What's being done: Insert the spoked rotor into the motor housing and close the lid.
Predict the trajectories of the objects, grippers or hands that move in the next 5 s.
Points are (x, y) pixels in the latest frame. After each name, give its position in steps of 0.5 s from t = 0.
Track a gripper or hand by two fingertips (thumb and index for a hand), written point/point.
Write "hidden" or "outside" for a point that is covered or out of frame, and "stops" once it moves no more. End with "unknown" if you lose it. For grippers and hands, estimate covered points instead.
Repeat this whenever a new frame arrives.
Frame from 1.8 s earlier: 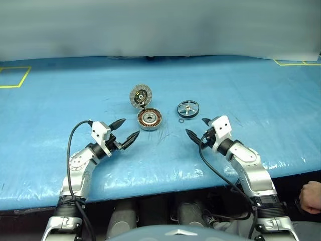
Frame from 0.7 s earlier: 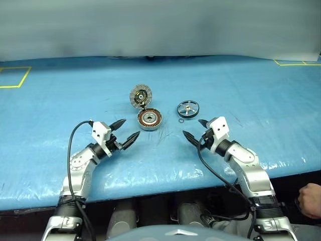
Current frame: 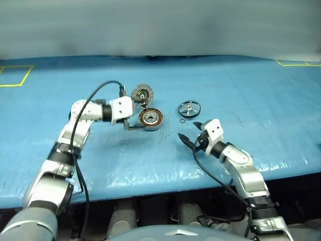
motor housing with copper coils: (150, 119) (150, 119) (150, 119) (150, 119) (150, 120) (146, 124) (144, 133) (145, 141) (144, 142) stops
round silver motor lid: (141, 96) (141, 96) (141, 96) (142, 96) (143, 97) (142, 100) (141, 108) (142, 115) (140, 116) stops
left gripper: (144, 101)/(147, 127) (150, 109)/(144, 129) (153, 115)/(142, 131) (152, 117)/(141, 134) (152, 121)/(142, 134) (147, 125)/(141, 134) (143, 133)/(135, 144) (146, 137)/(134, 156) (148, 133)/(141, 155) (143, 133)/(143, 154) (134, 134)/(139, 152)
right gripper: (178, 133)/(193, 122) (178, 134)/(194, 125) (178, 135)/(195, 126) (179, 135)/(197, 127) (181, 136)/(199, 128) (181, 136)/(199, 128) (178, 136)/(196, 127) (176, 134)/(193, 126) (173, 128)/(189, 124) (173, 124)/(184, 122) (176, 124)/(182, 122)

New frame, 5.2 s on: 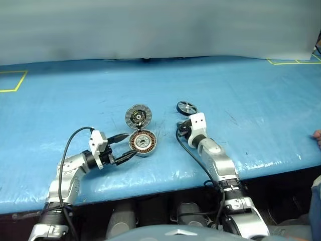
small metal washer: (179, 124) (160, 131) (143, 140) stops
left gripper: (130, 134)/(138, 151) (129, 138)/(137, 155) (129, 137)/(138, 155) (129, 138)/(138, 154) (129, 138)/(138, 154) (129, 139)/(138, 155) (130, 140)/(139, 156) stops
right gripper: (177, 124)/(181, 123) (157, 133)/(161, 129) (142, 141)/(146, 137) (142, 143)/(145, 139) (139, 145)/(147, 136) (137, 146)/(143, 137) (139, 143)/(143, 137) (141, 140)/(142, 137) (142, 140)/(144, 138) (144, 144)/(146, 142) (143, 133)/(145, 131)
human hand: (312, 136)/(318, 143) (314, 136)/(319, 142) (317, 139)/(320, 136) stops

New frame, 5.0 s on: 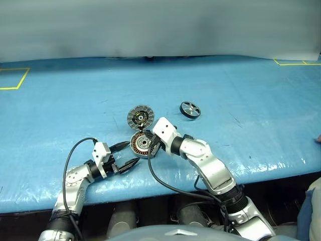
right gripper: (143, 133)/(145, 131) (144, 139)/(145, 137) (144, 140)/(145, 137) (144, 142)/(145, 140) (146, 140)/(148, 138) (146, 140)/(147, 138) (142, 140)/(144, 138) (140, 143)/(141, 141) stops

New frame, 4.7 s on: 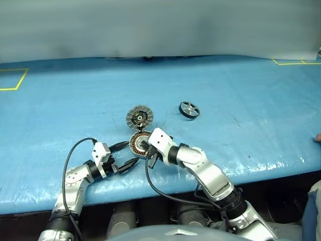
spoked rotor: (189, 110) (189, 110) (189, 110) (189, 110) (183, 115) (177, 120) (179, 131) (178, 130) (178, 131) (179, 131) (176, 135)
right gripper: (140, 144)/(142, 142) (141, 142)/(143, 140) (143, 135)/(144, 133) (155, 122)/(157, 119) (172, 117)/(175, 114) (189, 112)/(194, 108) (186, 121)/(195, 113) (182, 134)/(190, 123) (180, 139)/(188, 128) (181, 139)/(186, 132) (179, 142)/(182, 137)
human hand: (314, 139)/(320, 135) (314, 139)/(320, 135) (314, 139)/(320, 135) (315, 139)/(320, 135) (251, 118)/(252, 124) (187, 97)/(184, 113) (237, 105)/(231, 112) (308, 135)/(300, 122) (315, 147)/(307, 127) stops

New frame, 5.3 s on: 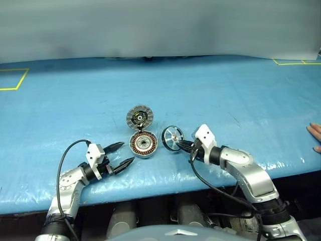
round silver motor lid: (140, 118) (140, 118) (140, 118) (140, 118) (140, 118) (140, 118) (140, 118) (140, 118) (144, 128) (146, 137) (146, 141)
spoked rotor: (173, 139) (150, 135) (147, 140) (144, 142) (143, 143) (143, 143) (143, 143) (143, 143) hidden hidden hidden
left gripper: (125, 143)/(135, 157) (128, 143)/(137, 159) (128, 142)/(137, 158) (127, 141)/(137, 157) (124, 140)/(135, 155) (117, 134)/(129, 145) (120, 111)/(123, 113) (141, 101)/(143, 103) (148, 119)/(150, 122) (150, 135)/(151, 137) (136, 133)/(138, 135)
right gripper: (176, 144)/(179, 141) (155, 140)/(157, 137) (153, 145)/(155, 141) (151, 144)/(152, 139) (147, 139)/(148, 137) (145, 139)/(146, 137) (158, 147)/(159, 145) (160, 149)/(161, 148) (162, 143)/(163, 141) (163, 136)/(164, 134) (156, 134)/(159, 129)

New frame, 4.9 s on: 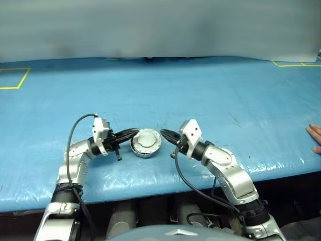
left gripper: (138, 129)/(139, 131) (128, 147)/(130, 149) (132, 148)/(134, 150) (130, 150)/(132, 152) (131, 152)/(132, 154) (131, 149)/(133, 151) (132, 143)/(134, 144) (132, 141)/(134, 142) (131, 141)/(133, 143) (131, 141)/(133, 143) (129, 138)/(131, 140)
right gripper: (160, 132)/(161, 130) (142, 143)/(150, 128) (139, 147)/(149, 128) (138, 145)/(147, 130) (135, 145)/(144, 131) (134, 145)/(144, 131) (135, 145)/(144, 131) (138, 144)/(150, 129) (147, 140)/(161, 130) (151, 144)/(157, 146) (151, 142)/(154, 147)

